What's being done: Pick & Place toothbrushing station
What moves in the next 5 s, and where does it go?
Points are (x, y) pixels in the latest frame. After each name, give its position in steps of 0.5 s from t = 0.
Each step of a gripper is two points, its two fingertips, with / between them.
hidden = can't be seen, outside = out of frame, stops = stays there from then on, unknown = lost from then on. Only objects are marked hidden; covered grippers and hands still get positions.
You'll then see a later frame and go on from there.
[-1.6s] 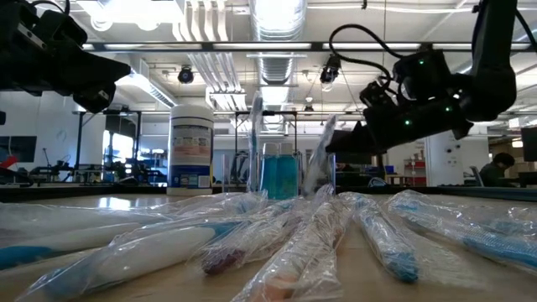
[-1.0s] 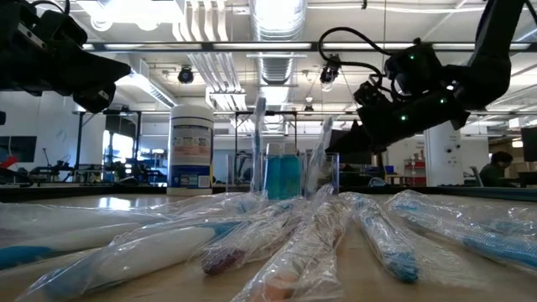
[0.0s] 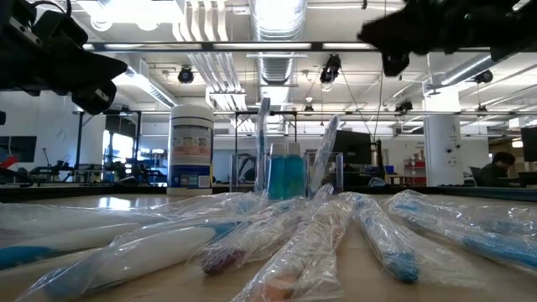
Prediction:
robot's left gripper: (122, 76)/(120, 74) (118, 73)/(117, 72) (126, 75)/(126, 75) (124, 86)/(124, 86) (127, 90)/(126, 89) (129, 78)/(129, 78) (147, 61)/(147, 61) (193, 38)/(193, 36) (228, 100)/(241, 83) (213, 184)/(232, 187) (210, 225)/(226, 236)
robot's right gripper: (362, 29)/(357, 36) (389, 27)/(389, 27) (410, 45)/(410, 45) (413, 59)/(413, 59) (412, 69)/(412, 69) (423, 63)/(422, 64) (429, 58)/(429, 58) (429, 65)/(429, 65) (432, 51)/(431, 51) (431, 59)/(430, 59) (430, 63)/(430, 63)

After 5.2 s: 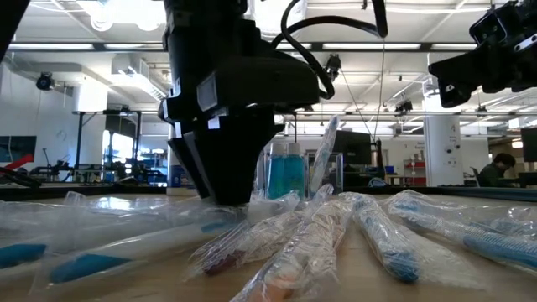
wrapped blue and white toothbrush: (143, 226) (138, 216) (185, 156) (174, 2) (172, 25) (177, 62) (184, 70) (229, 73) (244, 112) (247, 141) (247, 149)
wrapped purple and white toothbrush: (126, 213) (138, 211) (151, 210) stops
robot's left gripper: (210, 239)/(222, 253) (219, 251)/(220, 252) (265, 129)/(266, 129) outside outside (176, 24)/(176, 24) (181, 36)/(181, 36) (226, 42)/(226, 42) (251, 83)/(251, 83) (251, 113)/(251, 113) (250, 127)/(250, 127)
robot's right gripper: (431, 68)/(430, 68) (431, 69)/(430, 70) (430, 70)/(430, 70) (430, 69)/(430, 69) (430, 53)/(429, 53) (429, 51)/(429, 51) (429, 44)/(429, 44) stops

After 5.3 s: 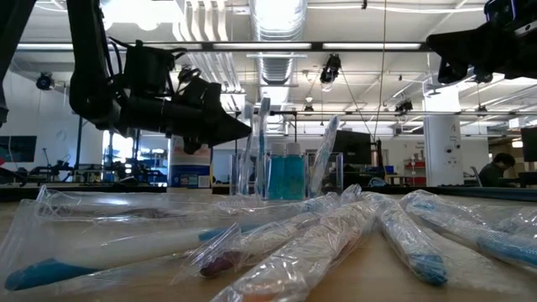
robot's left gripper: (248, 132)/(251, 129) (232, 115)/(236, 108) (197, 79)/(196, 75) (182, 113)/(182, 113) (193, 148)/(194, 148) (206, 167)/(206, 167) (207, 174)/(207, 174) (213, 170)/(214, 169) (209, 124)/(209, 124) (155, 32)/(155, 31) (137, 22)/(137, 22)
robot's right gripper: (428, 40)/(427, 40) (427, 41)/(427, 41) (424, 45)/(424, 46) (411, 68)/(411, 68) (387, 108)/(387, 108) (353, 132)/(353, 132) (333, 168)/(333, 168) (335, 163)/(335, 163) (345, 150)/(345, 150) (390, 67)/(390, 68) (436, 30)/(436, 30)

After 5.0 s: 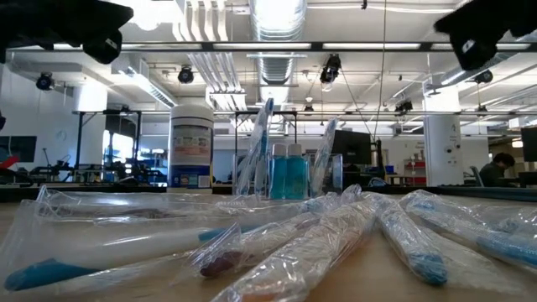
wrapped blue toothbrush: (502, 224) (502, 224) (502, 224) (502, 224) (502, 224) (502, 224) (498, 214) (459, 101) (429, 12) (437, 25) (439, 45)
robot's left gripper: (137, 22)/(137, 22) (128, 35)/(126, 34) (127, 35)/(127, 34) (122, 30)/(122, 30) (122, 38)/(121, 37) (122, 38)/(120, 36) (121, 44)/(120, 43) (122, 45)/(121, 44) (128, 41)/(127, 40) (131, 47)/(130, 46) (131, 48)/(131, 46)
robot's right gripper: (436, 30)/(436, 30) (466, 38)/(466, 38) (512, 116)/(511, 117) (458, 159)/(464, 166) (455, 207)/(460, 208) (457, 234)/(460, 230) (456, 228)/(456, 228) (408, 91)/(408, 91) outside outside (436, 11)/(436, 11)

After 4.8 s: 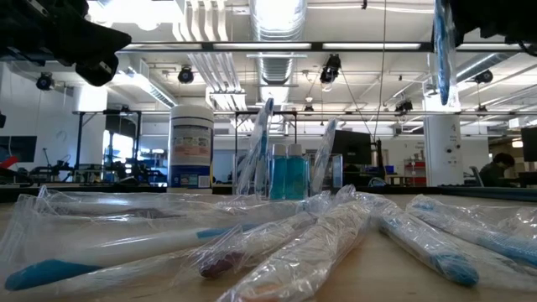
wrapped blue toothbrush: (443, 38) (432, 55) (390, 36) (340, 31) (318, 78) (326, 107) (326, 133) (326, 142) (326, 147) (331, 148) (332, 148)
robot's left gripper: (131, 47)/(130, 46) (132, 48)/(131, 47) (134, 50)/(134, 50) (135, 64)/(134, 63) stops
robot's right gripper: outside (430, 27)/(430, 27) outside outside (314, 49)/(314, 49) (328, 79)/(328, 79) (322, 107)/(322, 108) (322, 119)/(322, 119) (322, 121)/(323, 121) (335, 117)/(338, 118) (367, 87)/(368, 91)

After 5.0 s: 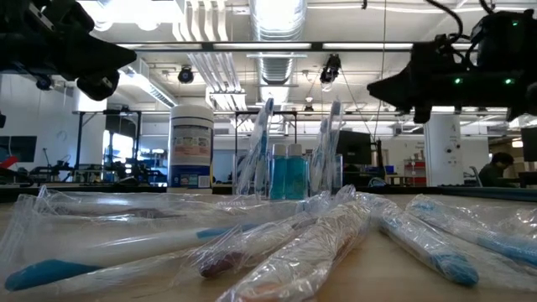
robot's left gripper: (135, 63)/(134, 62) (130, 57)/(130, 56) (131, 58)/(130, 57) (131, 60)/(131, 59) (132, 61)/(131, 60) (153, 46)/(153, 46) (207, 67)/(206, 62) (222, 116)/(220, 106) (192, 175)/(189, 175) (200, 197)/(199, 202) (198, 218)/(197, 226)
robot's right gripper: (367, 87)/(368, 91) (384, 80)/(384, 80) (404, 72)/(404, 72) (412, 70)/(412, 70) (413, 69)/(413, 70) (415, 59)/(415, 60) (416, 59)/(416, 59) (415, 69)/(415, 69) stops

